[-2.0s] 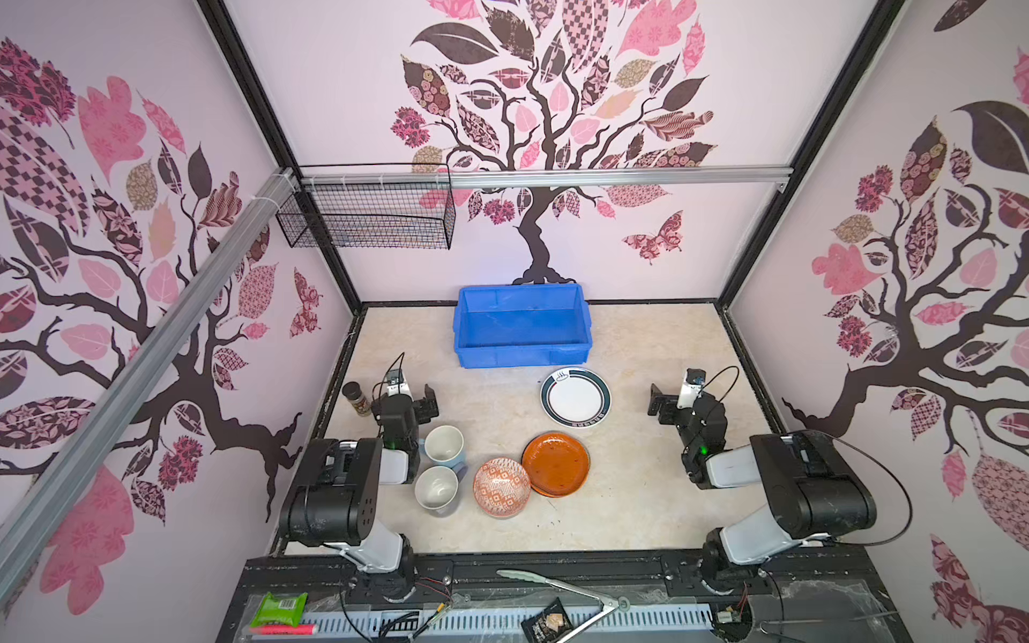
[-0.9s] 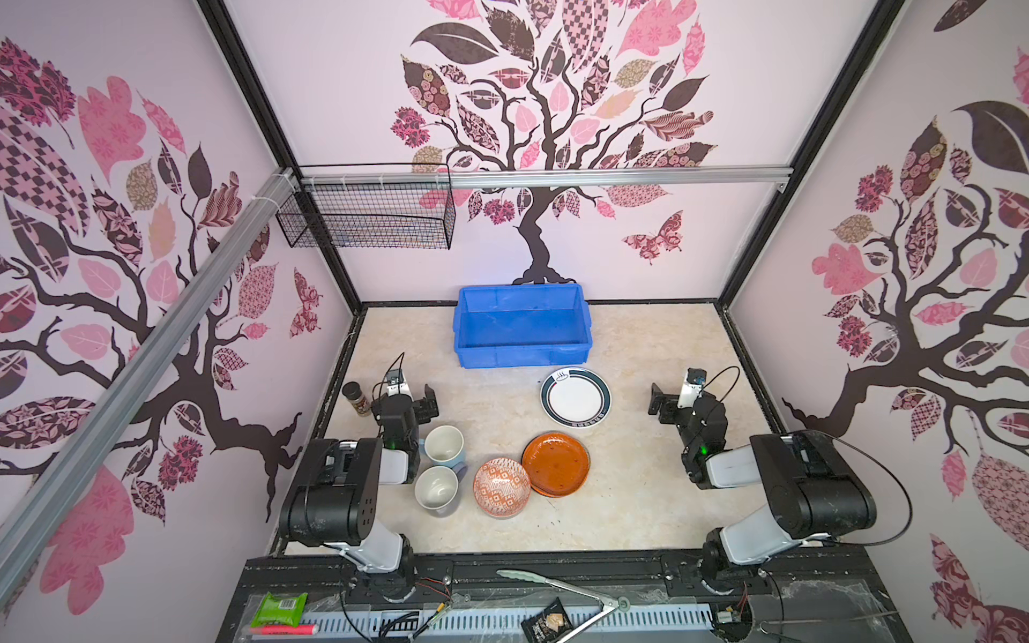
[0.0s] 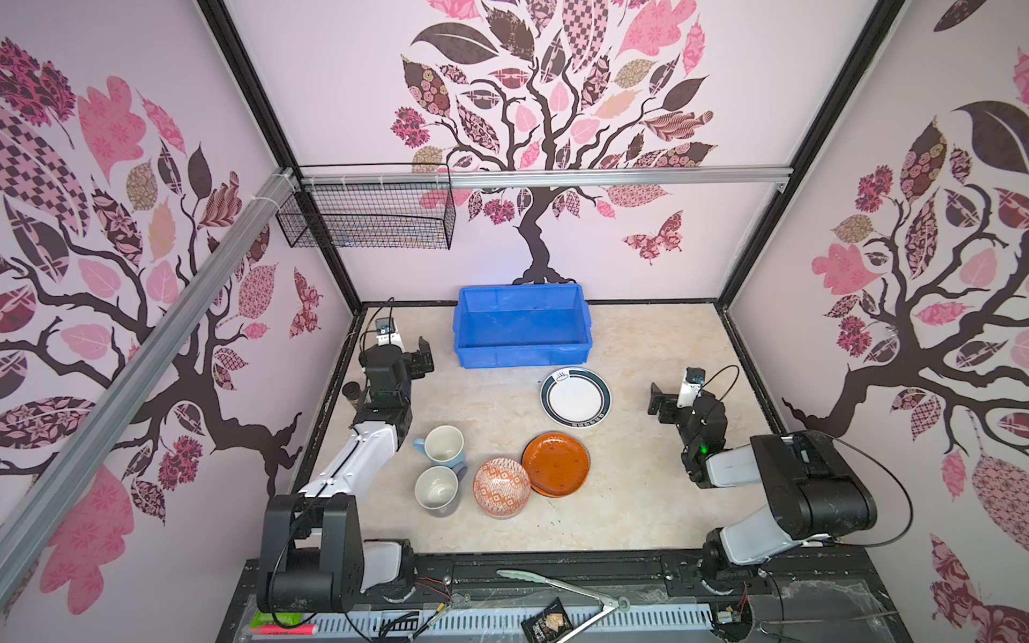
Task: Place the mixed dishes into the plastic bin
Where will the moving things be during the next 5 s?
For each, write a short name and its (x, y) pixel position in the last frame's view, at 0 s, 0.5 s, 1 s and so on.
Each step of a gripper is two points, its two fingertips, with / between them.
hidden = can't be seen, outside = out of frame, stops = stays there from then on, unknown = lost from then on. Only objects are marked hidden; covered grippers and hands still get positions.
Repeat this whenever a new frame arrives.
left gripper: (423, 338)/(424, 350) (468, 312)/(468, 328) (473, 307)/(474, 326) (512, 333)/(510, 354) (531, 351)/(528, 372) (540, 364)/(536, 384) (547, 378)/(543, 396) (549, 385)/(546, 403) (552, 382)/(549, 401) stops
right gripper: (653, 384)/(653, 400) (614, 336)/(621, 357) (592, 297)/(598, 315) (602, 343)/(604, 361) (610, 367)/(609, 385) stops

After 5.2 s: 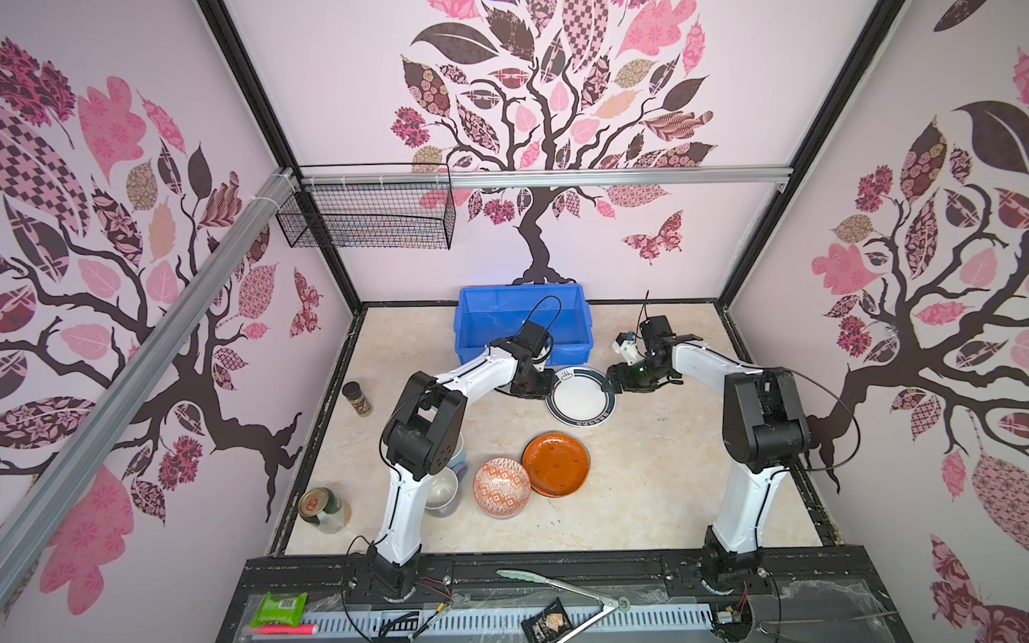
white plate with dark rim: (580, 397) (581, 397) (583, 395) (588, 393) (592, 392) (590, 392) (595, 399) (589, 367) (583, 334) (578, 309) (572, 317)
left gripper: (555, 376)/(550, 395) (555, 376)/(550, 395) (556, 375)/(551, 395) (560, 373)/(556, 394) (564, 375)/(559, 395) (563, 375)/(558, 394) (529, 334)/(529, 354) (508, 327)/(509, 347) (488, 321)/(489, 340) (472, 317)/(473, 336) (480, 324)/(479, 343)
right gripper: (609, 371)/(611, 389) (609, 371)/(611, 389) (610, 373)/(610, 389) (612, 378)/(609, 388) (617, 378)/(616, 384) (616, 378)/(614, 384) (622, 381)/(621, 386) (617, 353)/(615, 358) (611, 326)/(610, 331) (605, 304)/(605, 309) (599, 310)/(599, 315)

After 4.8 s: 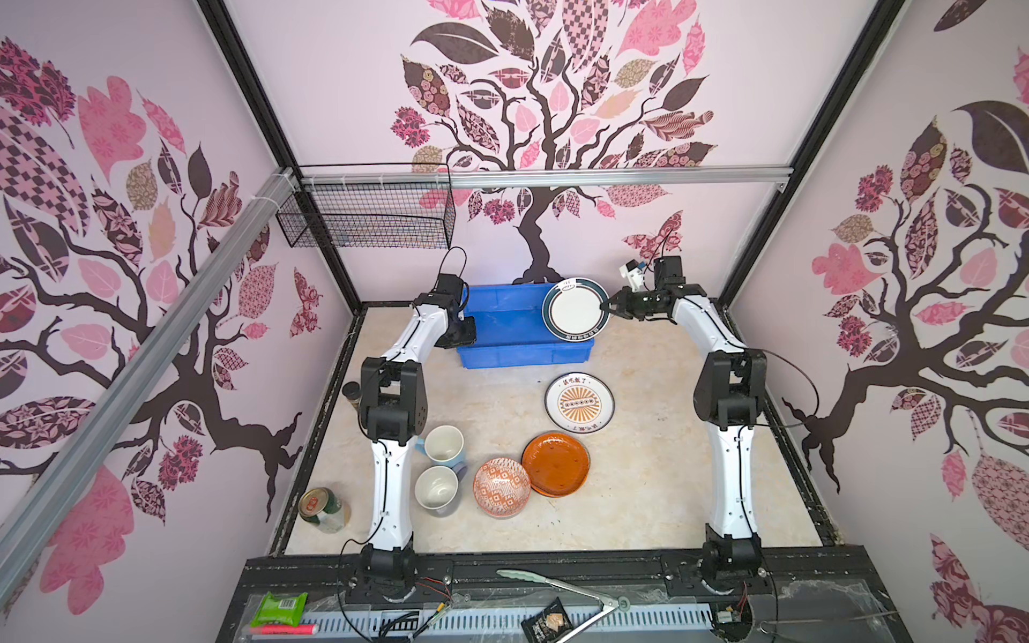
blue plastic bin: (526, 325) (542, 332) (555, 339) (558, 342) stops
white plate with dark rim: (576, 310) (568, 326) (567, 335) (569, 340) (559, 345) (544, 349) (535, 354) stops
white plate with orange sunburst: (579, 402) (583, 408) (592, 416) (597, 418) stops
left gripper: (474, 322)/(474, 341) (486, 327)/(485, 346) (495, 332)/(494, 351) (499, 337)/(498, 356) (499, 339)/(497, 358) (500, 339)/(499, 359) (503, 338)/(502, 358) (502, 326)/(502, 346) (541, 346)/(536, 367) (563, 378)/(556, 400) (568, 395)/(562, 417)
right gripper: (603, 304)/(603, 309) (594, 318)/(594, 323) (591, 325)/(591, 330) (592, 327)/(592, 332) (581, 331)/(581, 335) (568, 338)/(569, 343) (564, 335)/(568, 348) (564, 318)/(568, 333) (607, 338)/(607, 353) (629, 378)/(627, 393) (632, 401)/(629, 416)

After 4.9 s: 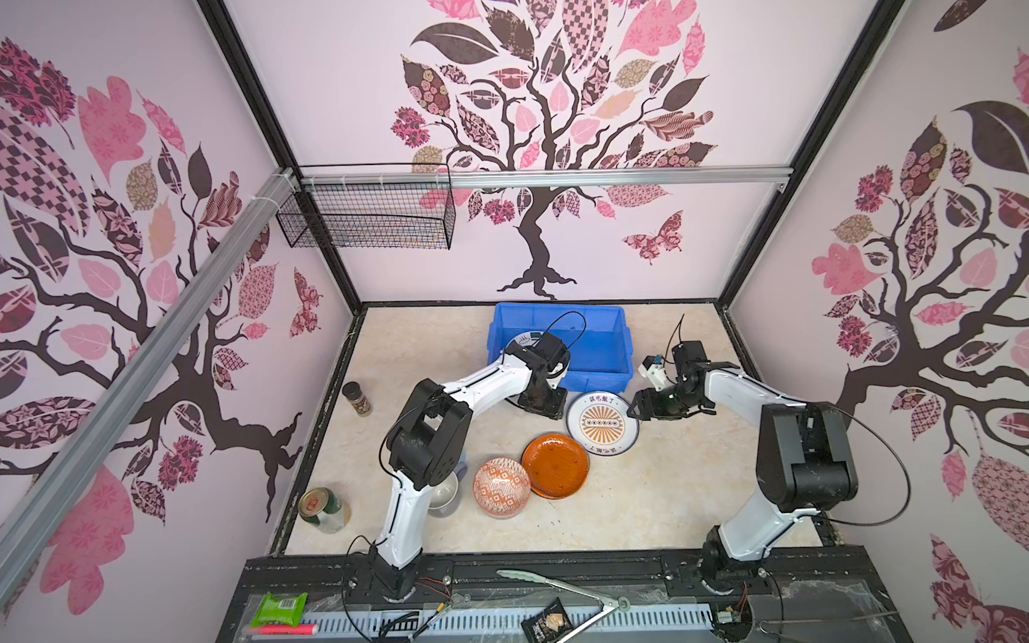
white plate with orange sunburst: (603, 423) (603, 423) (602, 423) (601, 426) (614, 424) (622, 414) (624, 396) (617, 358) (590, 331) (566, 339) (543, 346)
left gripper: (568, 395)/(561, 418) (571, 392)/(565, 412) (575, 390)/(569, 410) (581, 386)/(575, 407) (585, 371)/(580, 392) (559, 347)/(555, 368) (498, 312)/(498, 333) (490, 315)/(490, 336) (490, 317)/(490, 338) (494, 318)/(494, 339) (498, 322)/(498, 342)
right gripper: (632, 400)/(629, 415) (633, 406)/(629, 422) (632, 412)/(628, 426) (631, 417)/(630, 423) (645, 414)/(645, 419) (654, 403)/(654, 408) (656, 385)/(656, 390) (650, 350)/(650, 355) (619, 322)/(619, 326) (592, 326)/(592, 331) (568, 334)/(568, 339)

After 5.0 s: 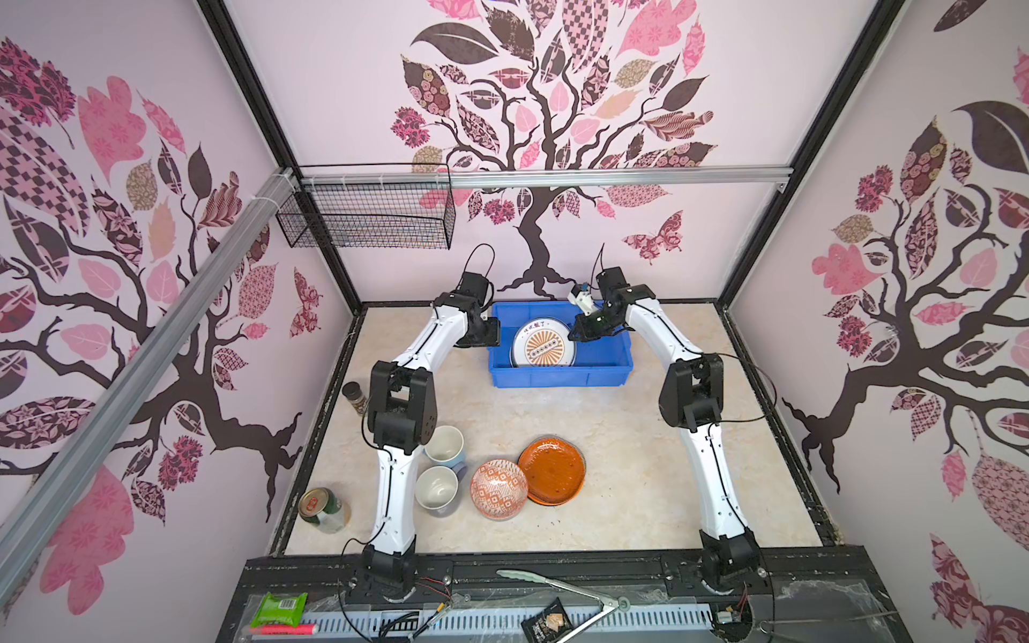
left gripper: (498, 322)/(498, 342) (501, 325)/(501, 345) (504, 325)/(503, 346) (507, 325)/(506, 346) (507, 330)/(506, 351) (502, 333)/(501, 354) (503, 338)/(502, 359) (510, 349)/(508, 371) (508, 366)/(506, 389) (506, 383)/(506, 407) (501, 384)/(502, 409)
right gripper: (568, 334)/(568, 339) (565, 337)/(565, 342) (566, 339)/(566, 350) (560, 340)/(560, 353) (550, 343)/(550, 356) (555, 339)/(557, 353) (567, 335)/(572, 350) (582, 373)/(587, 390) (586, 436)/(586, 452) (583, 443)/(582, 458) (580, 446)/(579, 458)

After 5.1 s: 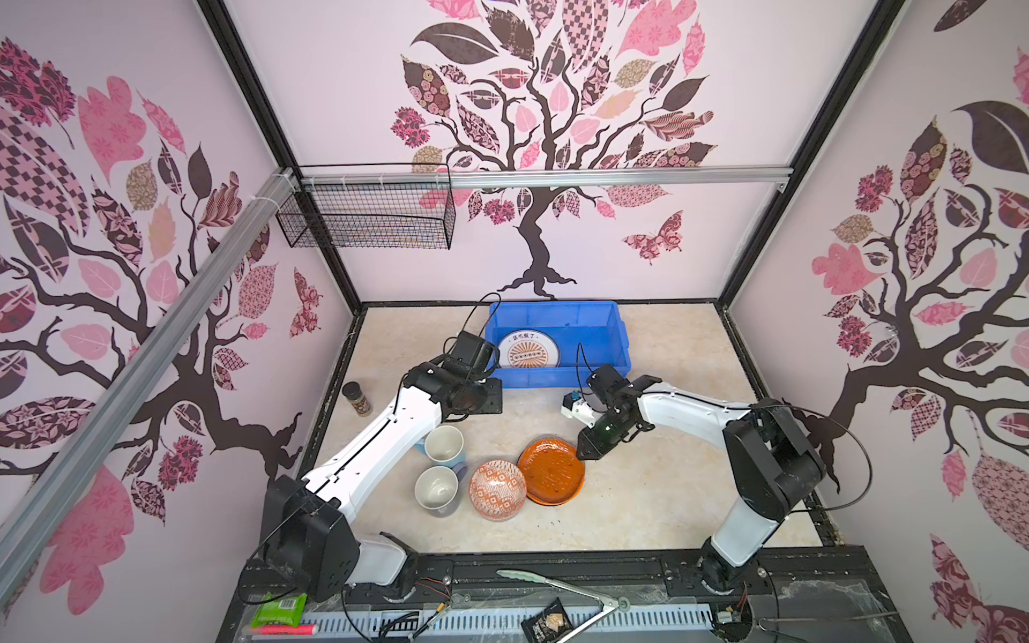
clear glass plate: (550, 468) (554, 469) (561, 446) (553, 420) (538, 382) (533, 342) (531, 338) (527, 347) stops
left gripper: (500, 384)/(502, 410) (503, 386)/(503, 411) (507, 381)/(506, 405) (506, 369)/(504, 393) (497, 351)/(495, 374) (481, 331)/(482, 354) (473, 321)/(476, 345) (472, 322)/(476, 346) (470, 323)/(476, 347) (471, 328)/(476, 352) (497, 344)/(500, 367)
right gripper: (579, 447)/(579, 458) (579, 448)/(579, 454) (585, 425)/(585, 430) (578, 400)/(578, 405) (565, 363)/(565, 368) (561, 326)/(561, 331) (559, 325)/(559, 330) (555, 335)/(555, 342) (557, 334)/(557, 345) (566, 322)/(569, 336) (582, 333)/(588, 349)

